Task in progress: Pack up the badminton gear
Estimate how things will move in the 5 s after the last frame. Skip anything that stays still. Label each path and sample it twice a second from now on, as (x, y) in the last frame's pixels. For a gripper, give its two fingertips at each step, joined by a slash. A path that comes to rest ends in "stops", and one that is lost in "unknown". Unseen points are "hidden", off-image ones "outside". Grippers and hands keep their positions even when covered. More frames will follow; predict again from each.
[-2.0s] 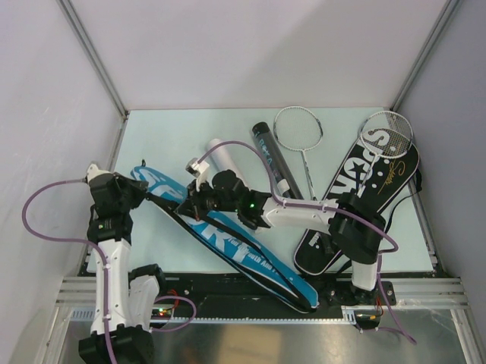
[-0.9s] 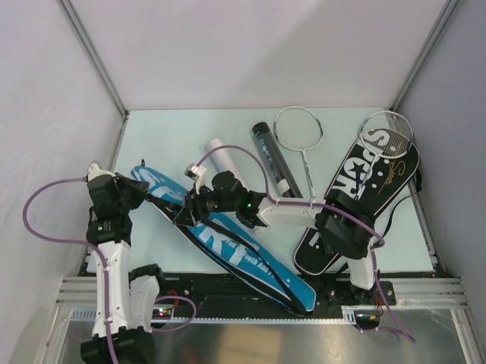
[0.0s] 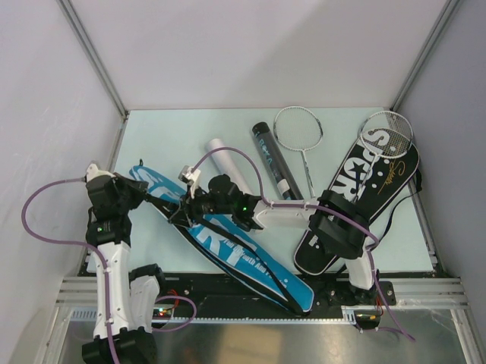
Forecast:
robot's right gripper: (169, 220)/(173, 212) (164, 219)/(170, 209) (164, 211)/(166, 209) (167, 210)/(167, 210) (164, 211)/(167, 205) (163, 208)/(163, 208) (178, 213)/(178, 213) (174, 220)/(176, 214) (168, 213)/(171, 204) (165, 206)/(166, 203) (169, 205)/(169, 205)

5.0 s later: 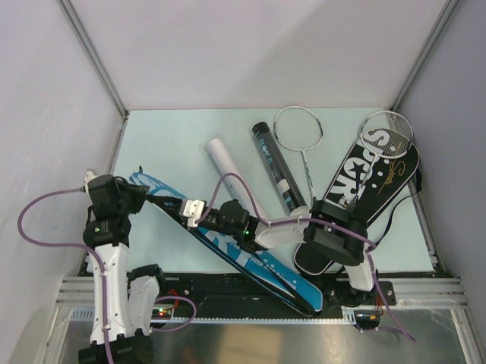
blue racket bag: (226, 243) (218, 238) (217, 239) (223, 243) (223, 243) (223, 243) (224, 243) (229, 243) (223, 241) (202, 227) (191, 208)
robot's left gripper: (145, 188)/(145, 188) (128, 181)/(128, 181) (140, 183)/(140, 183) (146, 188)/(146, 188) (148, 188)/(148, 188) (148, 188)/(148, 188) (147, 189)/(147, 189) (149, 193)/(149, 193) (139, 192)/(139, 192) (113, 177)/(113, 177) (101, 157)/(101, 157)
robot's right gripper: (169, 205)/(169, 205) (192, 215)/(192, 215) (181, 216)/(182, 214) (171, 222)/(172, 216) (166, 222)/(170, 209) (163, 217)/(166, 206) (162, 209)/(162, 209) (170, 212)/(170, 212) (179, 221)/(179, 221) (216, 235)/(216, 235) (272, 239)/(272, 239)

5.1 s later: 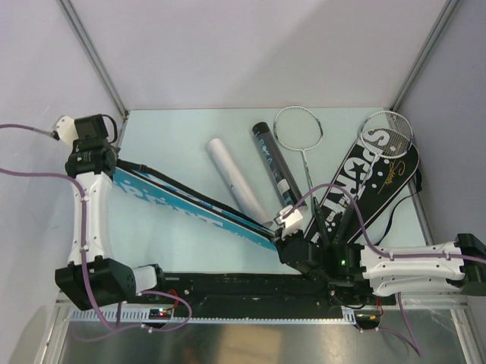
blue racket bag: (190, 203) (189, 204) (188, 201) (187, 195) (176, 191) (169, 181) (167, 176) (159, 184) (154, 190) stops
robot's left gripper: (102, 157)/(102, 157) (99, 162)/(99, 162) (101, 166)/(101, 166) (95, 156)/(95, 156) (79, 147)/(79, 147) (109, 108)/(109, 108) (121, 105)/(136, 100) (132, 109)/(154, 102) (153, 163)/(173, 157) (198, 172)/(218, 174) (221, 189)/(240, 196)
robot's right gripper: (274, 239)/(274, 239) (279, 239)/(279, 239) (284, 235)/(284, 235) (303, 210)/(303, 210) (282, 228)/(282, 228) (244, 250)/(244, 250) (202, 237)/(204, 233) (213, 217)/(226, 204) (254, 204)/(270, 199) (339, 190)/(356, 199) (351, 200)/(366, 209)

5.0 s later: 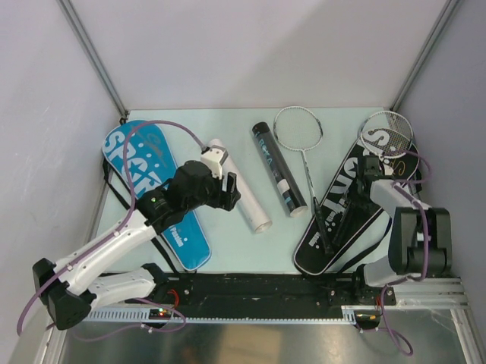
white badminton racket: (370, 169) (369, 168) (373, 160) (374, 167) (363, 187) (364, 187) (364, 187) (360, 184) (353, 178) (359, 168) (371, 157)
robot's left gripper: (220, 187)/(239, 194) (221, 185)/(240, 191) (283, 212)/(297, 227) (314, 242)/(325, 259) (307, 218)/(322, 228) (301, 228)/(317, 237) (288, 227)/(305, 236) (303, 225)/(319, 235) (316, 236)/(331, 246) (328, 238)/(330, 239) (324, 219)/(324, 219)
robot's right gripper: (351, 201)/(365, 209) (355, 197)/(355, 198) (370, 179)/(370, 180) (371, 184)/(372, 184) (355, 204)/(355, 204) (351, 207)/(362, 217) (342, 216)/(353, 225) (348, 216)/(350, 218) (340, 207)/(342, 209) (337, 200)/(340, 202) (330, 183)/(339, 194)

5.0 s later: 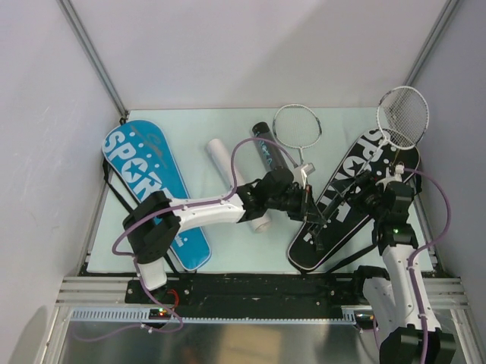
black racket bag: (356, 194) (356, 194) (356, 194) (356, 194) (356, 194) (356, 194) (356, 194) (356, 193) (356, 186) (355, 180) (353, 175)
white badminton racket: (304, 165) (304, 165) (304, 165) (304, 165) (304, 165) (304, 165) (304, 165) (304, 164) (298, 163) (292, 162) (290, 161)
white badminton racket: (371, 158) (371, 142) (373, 131) (380, 122) (397, 118) (372, 104) (363, 92) (372, 98) (378, 131) (385, 165) (398, 194)
black shuttlecock tube: (279, 169) (279, 169) (279, 169) (279, 169) (279, 169) (279, 169) (279, 169) (277, 169) (269, 171) (260, 173) (253, 175)
robot's left gripper: (324, 221)/(324, 221) (325, 216)/(325, 216) (321, 216)/(325, 216) (318, 217)/(326, 224) (308, 231)/(318, 243) (308, 235)/(318, 248) (334, 240)/(342, 254) (330, 244)/(336, 255) (331, 245)/(331, 245) (325, 216)/(325, 216) (319, 204)/(319, 204)
robot's right gripper: (332, 182)/(341, 193) (330, 181)/(333, 187) (335, 180)/(335, 182) (339, 178)/(341, 181) (352, 167)/(355, 170) (347, 163)/(350, 166) (351, 160)/(354, 162) (355, 159)/(358, 161) (361, 170)/(365, 174) (364, 203)/(368, 208) (373, 225)/(377, 230)

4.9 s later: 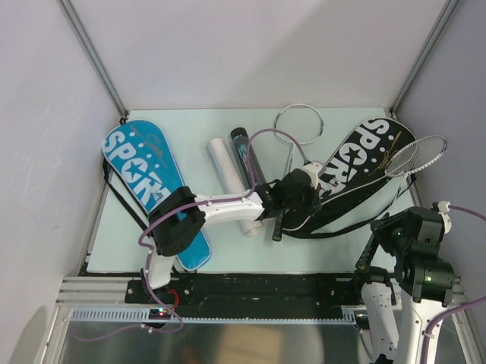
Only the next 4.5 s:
robot's left gripper: (320, 206)/(320, 206) (319, 199)/(319, 199) (317, 196)/(317, 196) (314, 192)/(314, 192) (318, 196)/(318, 196) (320, 196)/(320, 196) (321, 194)/(321, 194) (321, 193)/(321, 193) (317, 189)/(317, 189) (314, 182)/(314, 182)
robot's right gripper: (374, 223)/(378, 228) (374, 230)/(378, 236) (378, 234)/(382, 240) (381, 237)/(385, 243) (373, 224)/(376, 230) (376, 227)/(379, 233) (375, 230)/(378, 236) (375, 232)/(379, 238) (377, 235)/(381, 241) (378, 236)/(382, 242)

